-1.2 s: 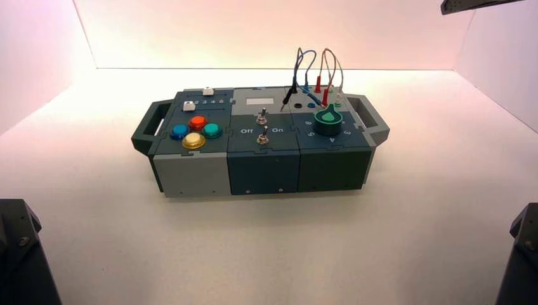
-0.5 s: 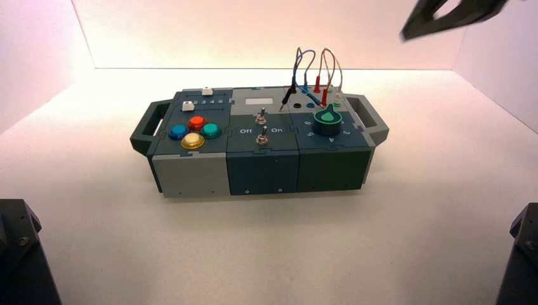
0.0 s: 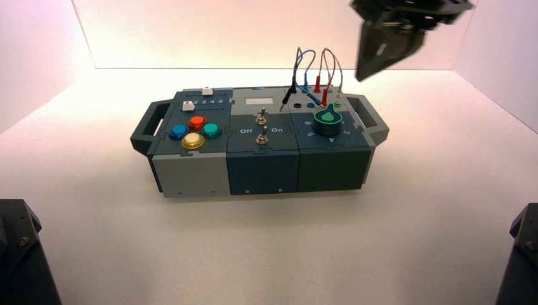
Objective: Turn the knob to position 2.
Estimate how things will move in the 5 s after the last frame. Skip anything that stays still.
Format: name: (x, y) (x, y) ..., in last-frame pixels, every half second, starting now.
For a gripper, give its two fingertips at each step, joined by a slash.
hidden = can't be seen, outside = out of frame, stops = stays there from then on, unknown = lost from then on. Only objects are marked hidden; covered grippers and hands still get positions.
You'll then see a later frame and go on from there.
black robot gripper: (360, 82)/(356, 78) (327, 92)/(325, 88) (318, 102)/(316, 99) (323, 105)/(321, 101) (328, 107)/(326, 104) (332, 108)/(330, 105) (335, 109)/(334, 105) (338, 109)/(337, 106) (342, 110)/(340, 107) (349, 102)/(347, 99) (368, 96)/(366, 93)

